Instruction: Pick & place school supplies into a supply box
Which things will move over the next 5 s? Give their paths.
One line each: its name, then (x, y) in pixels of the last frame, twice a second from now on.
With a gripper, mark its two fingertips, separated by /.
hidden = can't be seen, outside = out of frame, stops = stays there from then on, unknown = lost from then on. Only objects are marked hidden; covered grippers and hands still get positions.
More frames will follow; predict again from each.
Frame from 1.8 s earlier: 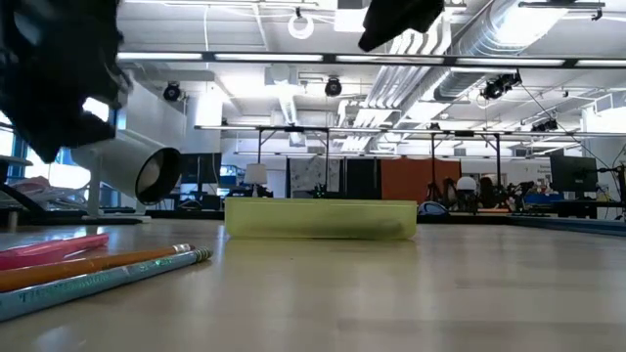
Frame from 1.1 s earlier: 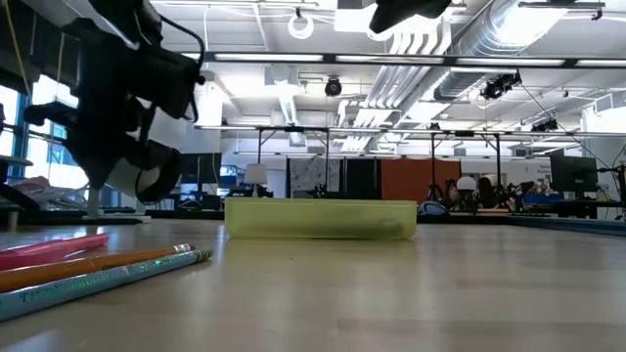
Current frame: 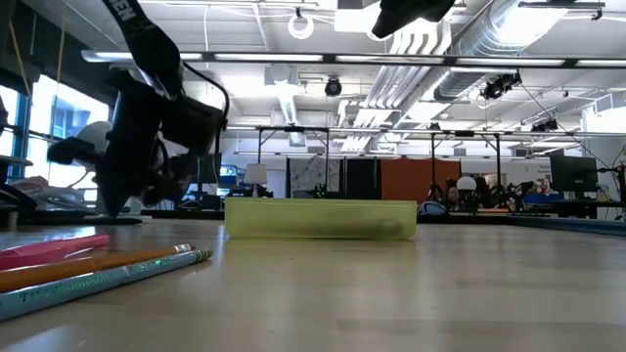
black pen: (82, 221) (82, 221) (84, 221) (109, 225) (118, 227) (118, 227) (118, 226) (117, 226) (116, 227) (116, 227) (131, 215)
robot's left gripper: (119, 215)/(119, 215) (115, 209)/(116, 209) (108, 224)/(108, 224) (177, 188)/(177, 188) (163, 64)/(165, 64) (111, 89)/(116, 88) (133, 169)/(140, 172) (143, 227)/(151, 231) (134, 242)/(137, 242) stops
robot's right gripper: (386, 13)/(380, 30) (386, 12)/(379, 29) (385, 13)/(379, 30) (385, 13)/(379, 30) outside/(409, 18) outside/(435, 4) outside/(419, 5) stops

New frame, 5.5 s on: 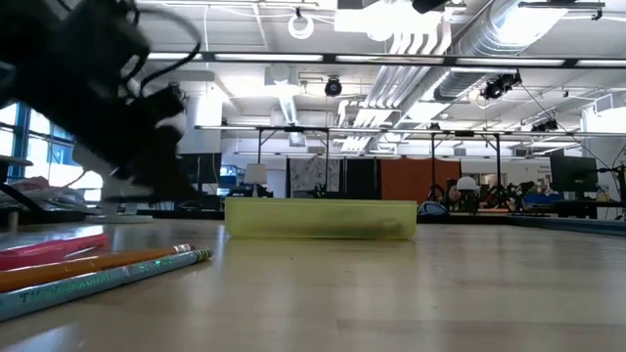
black pen: (152, 199) (274, 147) (318, 188) (320, 203) (321, 218) (323, 231) stops
robot's left gripper: (199, 197)/(201, 198) (302, 147)/(305, 145) (343, 187)/(350, 187) (350, 158)/(363, 158) (347, 142)/(356, 140) (344, 147)/(353, 145) (343, 149)/(351, 147) (337, 153)/(345, 152) stops
robot's right gripper: outside/(422, 4) outside/(419, 4) outside/(474, 18) (595, 7)/(562, 40) outside outside outside outside outside outside outside

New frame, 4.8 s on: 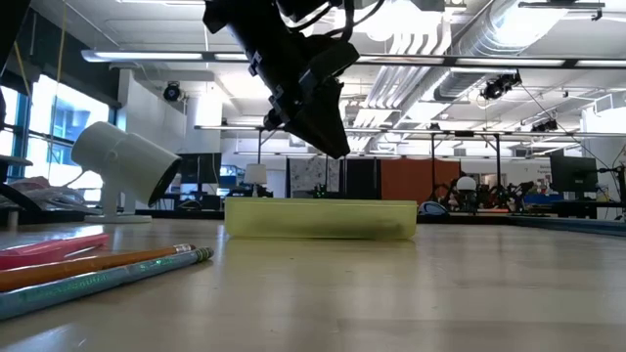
black marker: hidden hidden (553, 247) (538, 237) (417, 182) (352, 215) (350, 224) stops
robot's left gripper: (339, 155)/(348, 151) (339, 155)/(347, 151) (340, 155)/(348, 151) (341, 154)/(350, 149) (288, 97)/(295, 90) (237, 60)/(241, 56) (206, 39)/(212, 39) (113, 101)/(124, 95) (128, 96)/(141, 75) (53, 180)/(60, 166) (37, 206)/(60, 195)
robot's right gripper: outside outside (562, 280)/(538, 267) (544, 268)/(538, 266) (397, 174)/(397, 174) (343, 191)/(343, 190) (339, 204)/(339, 203) (340, 206)/(341, 204) (300, 133)/(304, 135) (340, 53)/(330, 67) (363, 67)/(351, 77)

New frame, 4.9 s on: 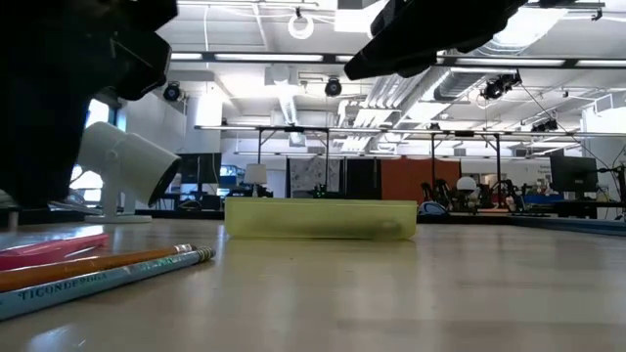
blue pencil: (102, 282) (102, 282) (102, 282) (102, 282) (102, 282) (151, 287) (392, 306) (516, 287) (573, 270) (602, 279) (611, 301)
orange pencil: (94, 265) (94, 265) (94, 265) (94, 265) (94, 265) (127, 273) (269, 303) (334, 303) (348, 302) stops
robot's left gripper: (34, 206)/(56, 195) (22, 211)/(44, 205) (6, 217)/(24, 214) (48, 221)/(61, 220) (169, 202)/(183, 190) (175, 254)/(188, 249) (201, 246)/(217, 239) (244, 228)/(261, 220) (251, 226)/(266, 219) (254, 224)/(268, 218) (255, 223)/(269, 217)
robot's right gripper: (360, 61)/(348, 71) (367, 67)/(354, 78) (367, 67)/(355, 78) (374, 65)/(359, 78) (377, 76)/(362, 87) (380, 84)/(365, 93) (380, 84)/(365, 94) (394, 159)/(397, 165) (442, 234)/(448, 237) (510, 255)/(514, 256) outside/(595, 129)

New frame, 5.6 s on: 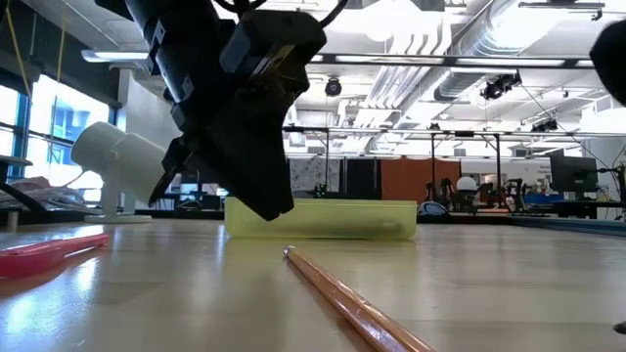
blue pencil: (621, 329) (621, 329) (621, 329) (621, 329) (621, 327) (622, 326) (605, 320) (559, 303) (462, 206) (385, 238) (385, 238)
robot's left gripper: (274, 214)/(289, 205) (287, 207)/(303, 196) (286, 208)/(302, 197) (285, 208)/(301, 197) (283, 209)/(299, 198) (285, 208)/(301, 197) (286, 207)/(302, 196) (286, 207)/(303, 196) (270, 188)/(284, 171) (213, 46)/(220, 21) (196, 63)/(205, 41)
robot's right gripper: outside outside outside outside outside outside outside outside (358, 167)/(358, 167) (287, 152)/(287, 152) (330, 137)/(330, 137)

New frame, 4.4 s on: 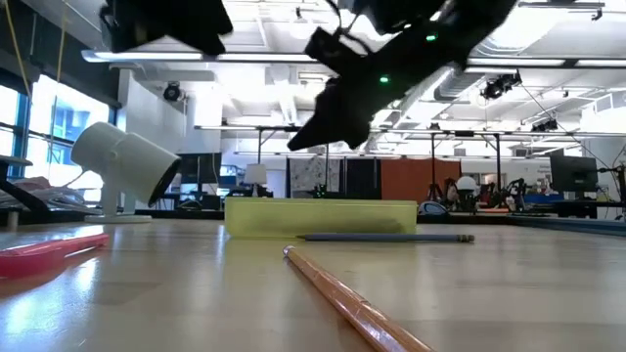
blue pencil: (385, 238) (385, 238) (385, 238) (385, 238) (385, 238) (385, 238) (385, 238) (383, 238) (352, 204) (302, 147) (307, 182)
robot's left gripper: (221, 52)/(229, 29) (194, 66)/(202, 45) (209, 64)/(218, 43) (223, 83)/(233, 65) (226, 83)/(235, 65) (222, 83)/(231, 65) stops
robot's right gripper: (290, 150)/(290, 149) (305, 137)/(305, 137) (433, 156)/(433, 156) (442, 163)/(441, 163) (465, 192)/(456, 191) (475, 220)/(464, 218) (475, 243)/(465, 241) (467, 244)/(462, 243) (480, 245)/(480, 245) (418, 179)/(417, 179) (386, 194)/(385, 194)

